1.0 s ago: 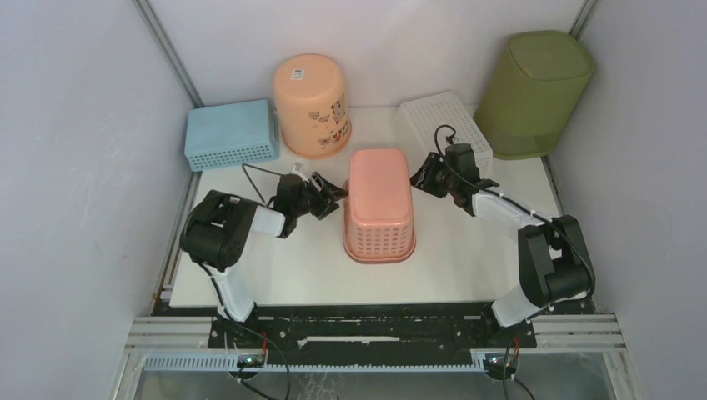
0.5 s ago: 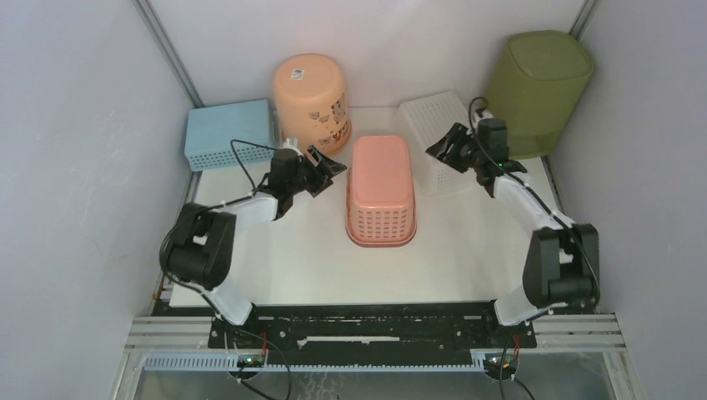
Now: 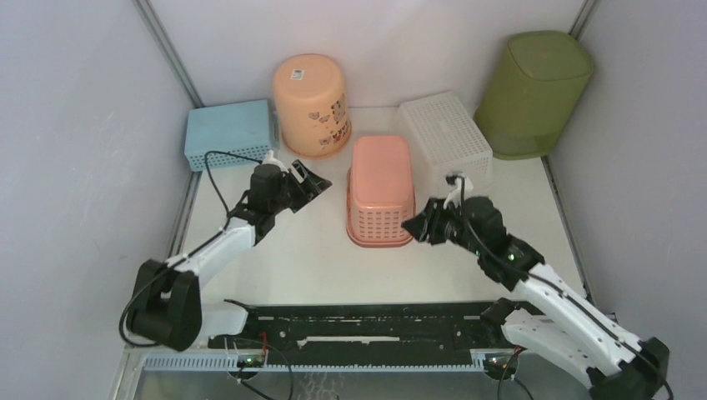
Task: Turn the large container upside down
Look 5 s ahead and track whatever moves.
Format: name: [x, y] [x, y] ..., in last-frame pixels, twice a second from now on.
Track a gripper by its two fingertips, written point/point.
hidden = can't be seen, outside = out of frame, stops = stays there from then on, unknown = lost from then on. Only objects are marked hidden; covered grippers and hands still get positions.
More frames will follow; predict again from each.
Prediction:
pink perforated basket: [381, 190] [378, 170] [373, 145] [373, 130] [372, 124] stops
robot's left gripper: [314, 195]/[329, 183] [306, 199]/[323, 187] [292, 202]/[308, 189] [292, 204]/[308, 192] [291, 206]/[308, 193] [258, 200]/[282, 186] [218, 207]/[242, 189] [205, 206]/[232, 187] stops
robot's right gripper: [404, 222]/[413, 221] [370, 237]/[381, 235] [354, 183]/[365, 184] [339, 171]/[350, 173] [339, 161]/[353, 163] [367, 170]/[393, 168] [459, 200]/[487, 207] [478, 198]/[504, 211] [474, 202]/[500, 214] stops

